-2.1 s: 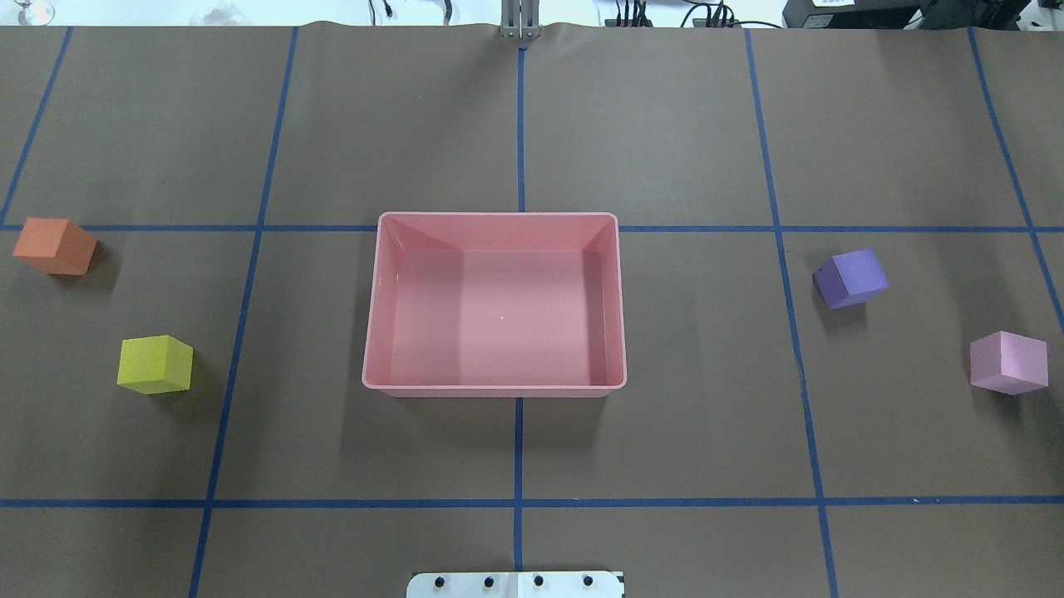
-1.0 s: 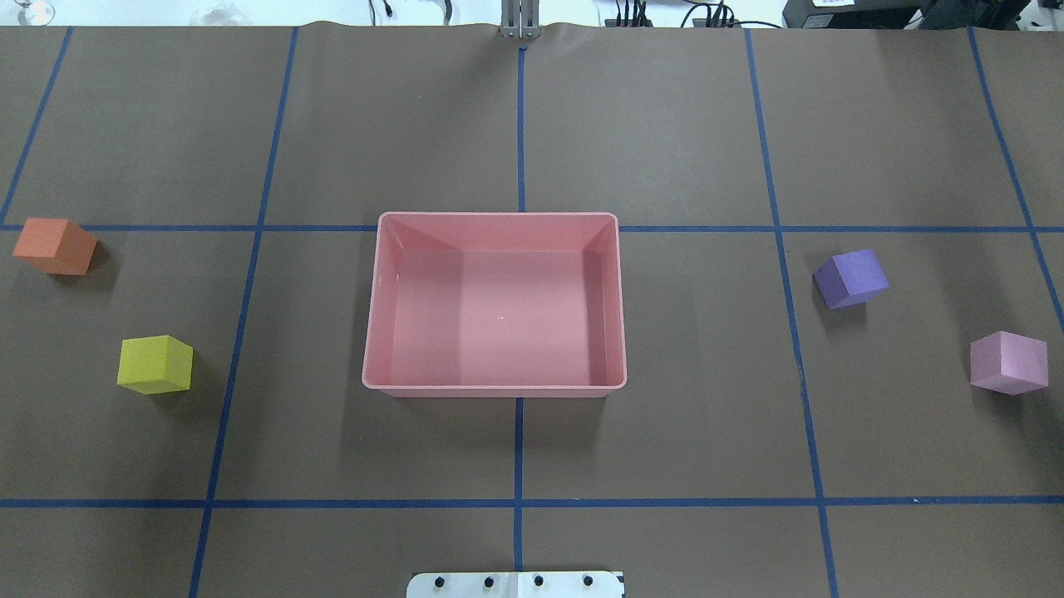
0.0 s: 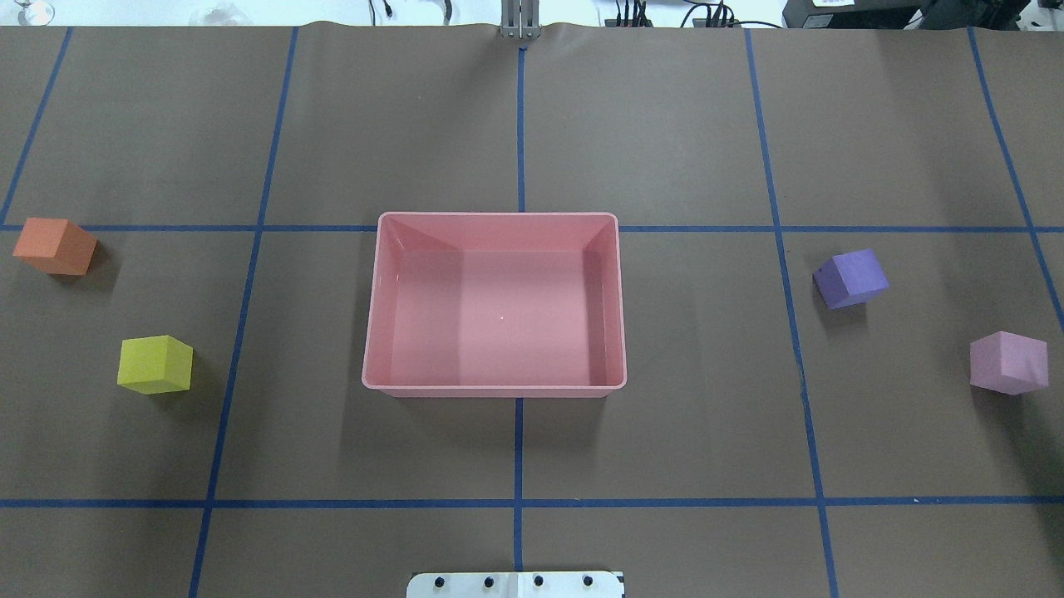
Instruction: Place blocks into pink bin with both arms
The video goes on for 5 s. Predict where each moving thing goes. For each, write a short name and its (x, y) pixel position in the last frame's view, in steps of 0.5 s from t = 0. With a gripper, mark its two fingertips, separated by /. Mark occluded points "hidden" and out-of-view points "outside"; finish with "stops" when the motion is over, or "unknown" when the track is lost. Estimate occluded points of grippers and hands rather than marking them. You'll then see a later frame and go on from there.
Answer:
pink block: (1009, 362) (1009, 362) (1009, 362) (1012, 363) (1013, 364) (983, 345) (879, 280) (775, 214) (650, 225) (567, 253) (551, 278)
robot's left gripper: outside outside outside outside outside outside outside (59, 294)/(120, 276) (120, 337)/(182, 318) (116, 348)/(178, 330) (125, 362)/(183, 346)
robot's right gripper: outside (1033, 342)/outside (1004, 344)/(1062, 359) (998, 348)/(1056, 363) (992, 349)/(1049, 364) (984, 347)/(1021, 357) (916, 270)/(951, 283) (775, 182)/(811, 202) (613, 205)/(650, 226) (549, 235)/(585, 255) (535, 267)/(574, 285)

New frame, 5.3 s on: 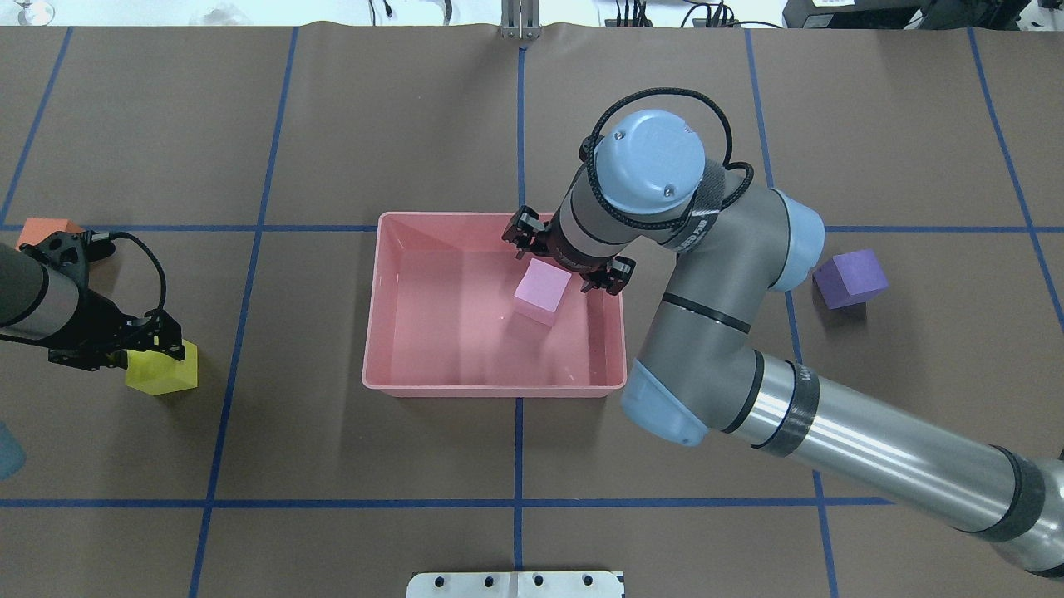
yellow block: (161, 365) (179, 342) (315, 278) (462, 314) (467, 321) (464, 327) (460, 330) (448, 319) (441, 317) stops
purple block: (851, 279) hidden (851, 279) (851, 279) (851, 279) (851, 279) (851, 279) (851, 279) (849, 279) (835, 269) (770, 240)
robot's left gripper: (135, 365)/(185, 351) (158, 346)/(198, 333) (290, 281)/(330, 258) (442, 310)/(480, 291) (450, 321)/(486, 305) (439, 326)/(476, 311) (439, 331)/(483, 313) (430, 333)/(494, 308) (430, 333)/(494, 308) (432, 310)/(499, 282) (341, 254)/(414, 228)
robot's right gripper: (526, 256)/(580, 283) (626, 186)/(686, 225) (791, 196)/(855, 219) (866, 234)/(930, 238) (833, 251)/(894, 250) (800, 269)/(859, 263) (816, 258)/(878, 247) (813, 278)/(875, 264) (822, 292)/(883, 276) (819, 295)/(861, 284) (748, 241)/(791, 238)

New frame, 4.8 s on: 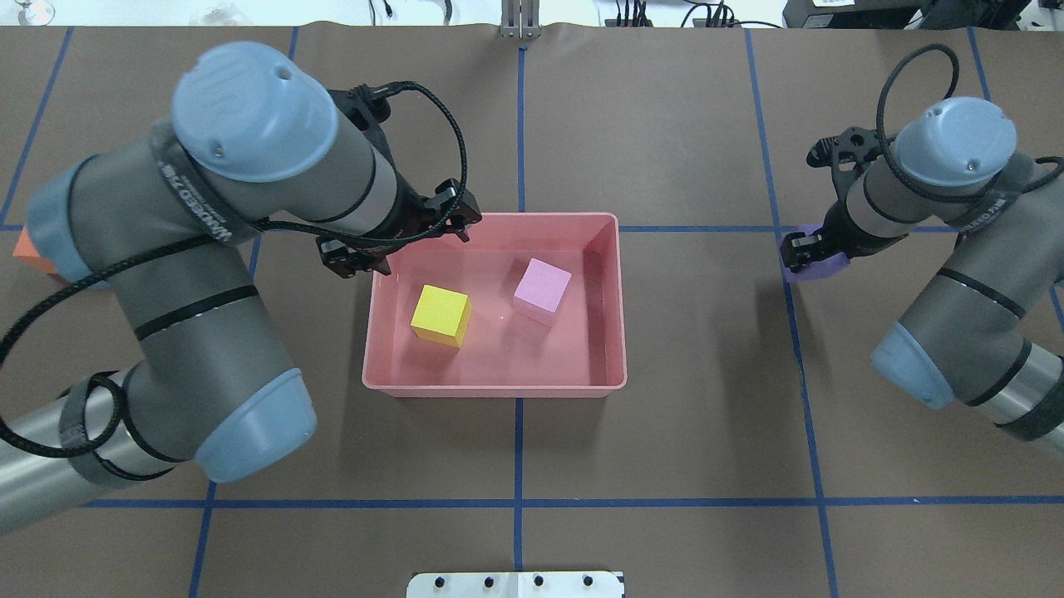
purple block: (815, 252) (665, 210) (547, 258) (508, 319) (503, 350) stops
orange block: (56, 246) (56, 246) (56, 246) (56, 246) (56, 246) (56, 246) (61, 243) (88, 231) (157, 218) (370, 250) (538, 323)
robot's left gripper: (387, 265)/(459, 235) (195, 235)/(271, 223) (45, 195)/(121, 200) (27, 172)/(98, 184) (15, 193)/(82, 206) outside/(63, 228) (11, 233)/(74, 240) (28, 236)/(78, 239) (129, 211)/(164, 203) (354, 232)/(390, 209) (526, 342)/(567, 321)
robot's right gripper: (788, 266)/(830, 259) (642, 205)/(688, 212) (512, 256)/(558, 268) (480, 318)/(524, 328) (465, 325)/(530, 340) (566, 219)/(633, 242) (627, 157)/(695, 184) (698, 95)/(765, 129) (835, 136)/(901, 154) (903, 185)/(969, 191) (904, 186)/(968, 190)

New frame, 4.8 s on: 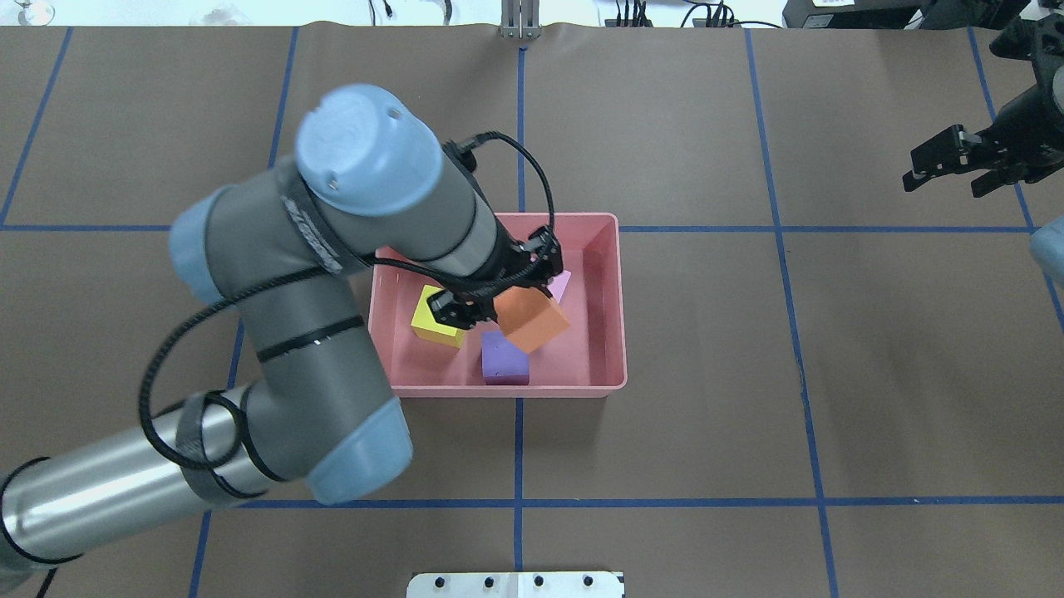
orange block: (530, 316) (554, 340) (565, 356) (554, 359) stops
robot's left gripper: (500, 313)/(541, 290) (544, 359)/(587, 339) (533, 340)/(598, 311) (388, 322)/(460, 302) (125, 280)/(202, 281) outside outside outside outside outside outside
robot's right gripper: (905, 186)/(970, 191) (902, 184)/(966, 189) (903, 184)/(966, 189) (921, 183)/(986, 186) (983, 186)/(1050, 186) (1036, 175)/outside outside outside outside outside outside

